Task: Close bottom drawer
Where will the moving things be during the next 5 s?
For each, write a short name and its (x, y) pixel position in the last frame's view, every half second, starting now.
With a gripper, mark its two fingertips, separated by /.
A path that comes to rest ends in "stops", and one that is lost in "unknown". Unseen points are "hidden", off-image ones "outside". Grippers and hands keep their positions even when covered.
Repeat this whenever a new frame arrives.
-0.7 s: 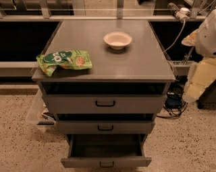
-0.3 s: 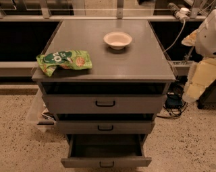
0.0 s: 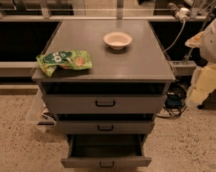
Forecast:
robot gripper with yellow fingers: (185, 44)/(189, 105) (181, 81)/(183, 137) (174, 115)/(172, 160) (167, 140)/(163, 168) (163, 149)/(163, 156) (162, 151)/(162, 154) (157, 148)/(157, 151) (152, 148)/(152, 151) (148, 155)/(148, 157) (146, 161)/(146, 163) (146, 165)/(146, 168)

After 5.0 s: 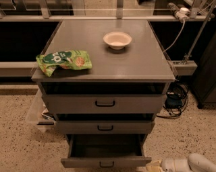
gray drawer with black handle: (106, 151) (106, 151) (106, 151) (106, 150) (106, 149) (106, 146) (106, 142) (106, 140) stops
robot gripper with yellow fingers: (146, 165)/(146, 168) (144, 162)/(144, 164) (142, 161)/(142, 163) (141, 160)/(141, 163) (141, 160)/(141, 163) (140, 158)/(141, 160) (138, 149)/(139, 152) (137, 146)/(138, 149) (138, 145)/(138, 147) (145, 151)/(146, 153) (148, 152)/(148, 155)

